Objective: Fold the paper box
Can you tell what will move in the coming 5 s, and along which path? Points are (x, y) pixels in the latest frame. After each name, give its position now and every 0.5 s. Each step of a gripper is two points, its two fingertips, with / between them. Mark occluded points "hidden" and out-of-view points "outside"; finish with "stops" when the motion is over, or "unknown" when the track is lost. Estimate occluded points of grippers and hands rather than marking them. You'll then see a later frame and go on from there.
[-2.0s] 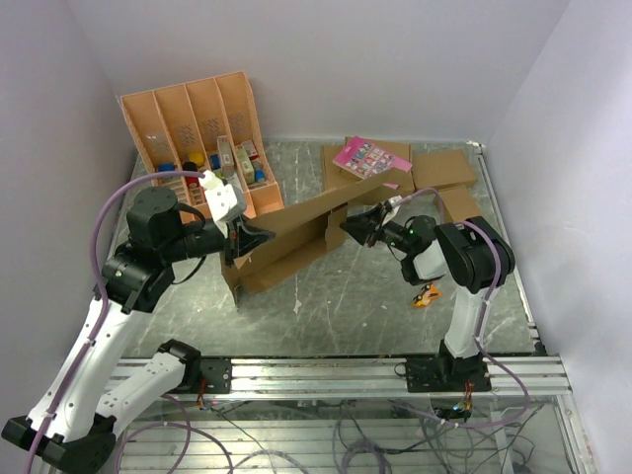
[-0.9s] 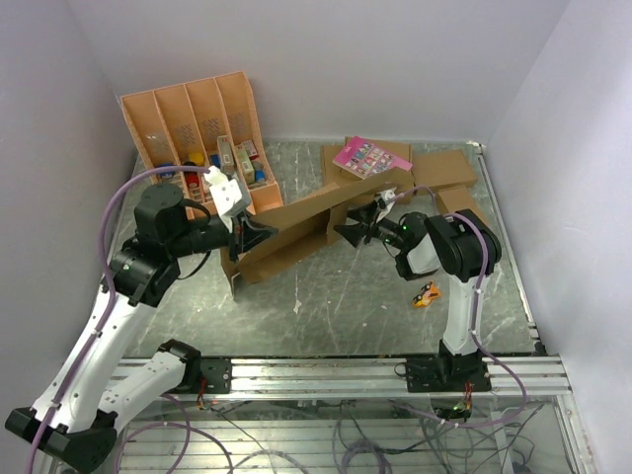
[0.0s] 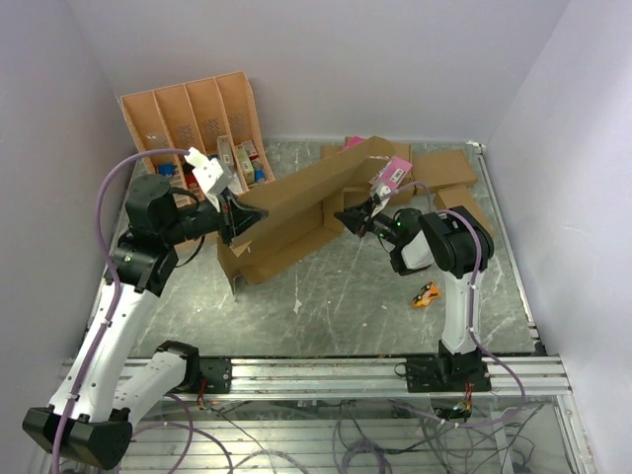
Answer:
brown cardboard box: (300, 211) (293, 211) (310, 255) stops
robot's left gripper: (267, 212)/(267, 212) (241, 192)/(252, 200) (249, 235)/(255, 237) (260, 238)/(260, 238) (264, 239)/(264, 239) (265, 237)/(265, 237) (265, 233)/(265, 233) stops
robot's right gripper: (334, 213)/(336, 210) (342, 198)/(343, 195) (364, 244)/(365, 242) (368, 259)/(370, 257) (364, 264)/(367, 260) (367, 259)/(368, 258) (364, 262)/(370, 254) (363, 254)/(372, 245) stops

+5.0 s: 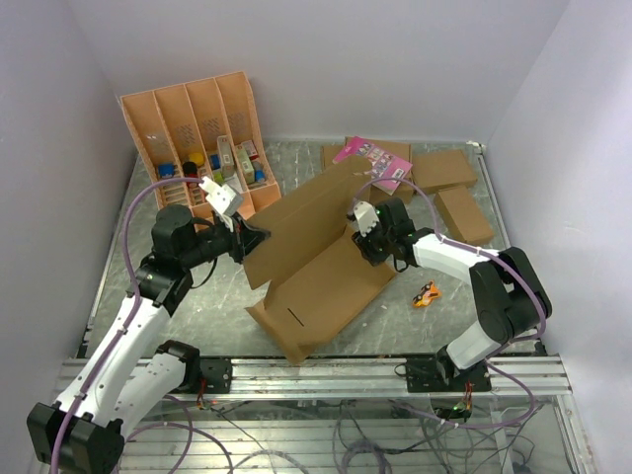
brown cardboard box: (314, 256) (314, 255) (314, 255) (313, 256) (312, 254) (314, 253) (315, 253) (317, 252) (322, 248) stops
robot's left gripper: (269, 233)/(269, 233) (268, 232)/(268, 232) (268, 232)/(268, 232) (268, 232)/(268, 232) (268, 232)/(268, 232) (270, 230)/(270, 230) (271, 230)/(271, 230) (274, 222)/(274, 222) (285, 214)/(285, 214) (293, 211)/(293, 211) (295, 210)/(295, 210)
robot's right gripper: (363, 256)/(371, 248) (364, 269)/(374, 252) (365, 270)/(374, 256) (372, 264)/(374, 260) (369, 264)/(378, 254) (365, 254)/(372, 247) (362, 256)/(372, 246) (386, 237)/(401, 216) (387, 227)/(398, 199) (403, 202)/(415, 164) (382, 208)/(384, 178)

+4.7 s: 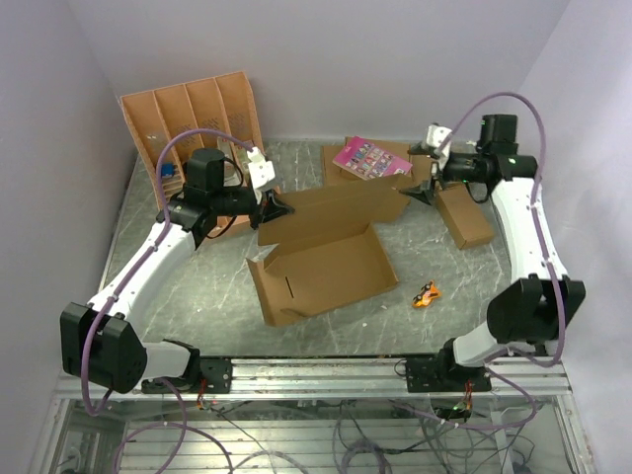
brown cardboard box: (327, 248) (326, 248) (325, 250) (323, 241) (323, 231) (330, 220) (334, 214) (334, 212) (334, 209) (337, 208) (338, 220)
robot's left gripper: (294, 211)/(294, 211) (295, 210)/(295, 210) (293, 212)/(293, 212) (289, 201)/(291, 208) (234, 202)/(251, 212) (219, 230)/(230, 228) (241, 238)/(254, 234) (241, 231)/(258, 230) (257, 234)/(257, 234) (271, 229)/(271, 229) (280, 235)/(280, 235)
robot's right gripper: (398, 191)/(406, 154) (382, 204)/(382, 190) (385, 202)/(385, 195) (388, 198)/(388, 196) (401, 199)/(401, 197) (403, 190)/(404, 188) (405, 183)/(405, 181) (405, 183)/(405, 181) (404, 183)/(405, 181) (402, 184)/(403, 182) (397, 193)/(397, 191)

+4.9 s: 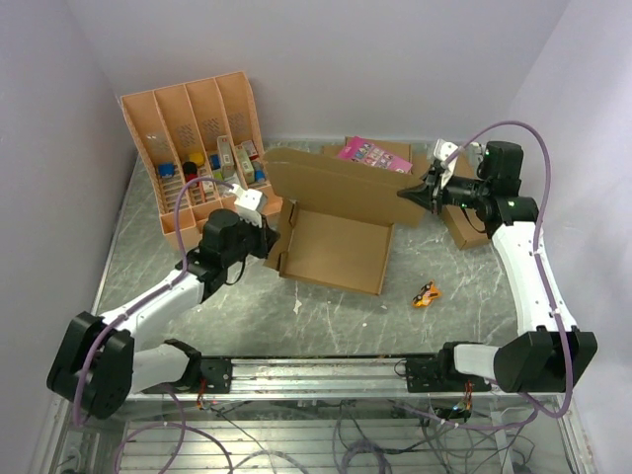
brown cardboard box: (338, 218) (338, 226) (338, 229) (338, 230) (338, 230) (339, 231) (341, 234) (341, 235) (342, 239) stops
robot's left gripper: (279, 235)/(279, 235) (280, 237)/(292, 240) (275, 234)/(284, 234) (279, 236)/(279, 236) (274, 238)/(274, 238) (273, 243)/(278, 242) (280, 245)/(286, 243) (283, 247)/(289, 244) (282, 252)/(286, 251) (278, 255)/(283, 254) (278, 260)/(288, 257)
robot's right gripper: (397, 192)/(398, 191) (394, 201)/(395, 199) (394, 205)/(395, 203) stops

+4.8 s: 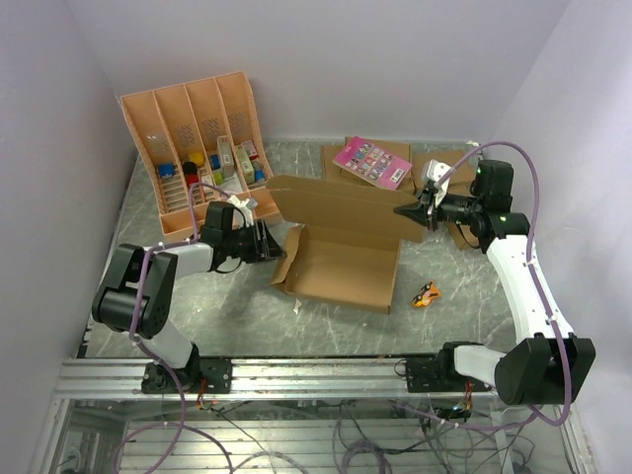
brown cardboard box: (342, 241) (343, 239) (345, 233) (344, 228) (342, 209) (342, 210) (342, 212) (342, 212) (341, 216) (340, 223) (340, 226)
robot's left gripper: (275, 258)/(286, 255) (286, 260)/(294, 256) (290, 258)/(298, 254) (294, 252)/(303, 248) (294, 236)/(304, 234) (291, 241)/(305, 240) (295, 246)/(303, 246) (289, 244)/(306, 245) (295, 241)/(314, 241) (298, 257)/(315, 258) (296, 262)/(310, 262)
robot's right gripper: (394, 209)/(394, 208) (394, 210)/(394, 208) (393, 198)/(393, 196) (388, 193)/(388, 191) (384, 171)/(385, 169) (382, 172)/(383, 170) (381, 174)/(382, 173) (381, 175)/(382, 174) (381, 176)/(382, 174) (380, 182)/(381, 181) (380, 182)/(381, 181)

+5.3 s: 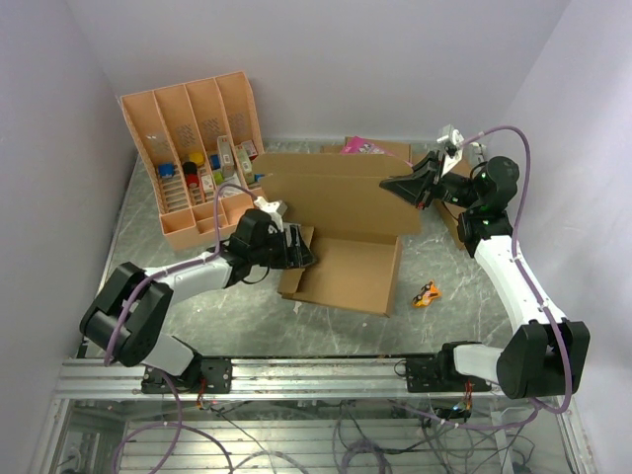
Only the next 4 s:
brown cardboard box: (340, 226) (339, 226) (334, 233) (325, 207) (320, 210) (316, 220) (315, 220) (317, 218) (321, 228)
robot's left gripper: (295, 260)/(315, 259) (294, 258)/(311, 253) (290, 256)/(307, 249) (288, 242)/(306, 236) (288, 236)/(306, 230) (287, 244)/(307, 237) (286, 252)/(307, 246) (281, 216)/(304, 217) (282, 227)/(307, 236)
robot's right gripper: (380, 182)/(381, 181) (381, 182)/(381, 180) (370, 189)/(370, 188) (352, 159)/(352, 157) (337, 159)/(338, 157) (326, 179)/(326, 177) (323, 191)/(323, 189) (337, 168)/(338, 165) (341, 192)/(342, 190)

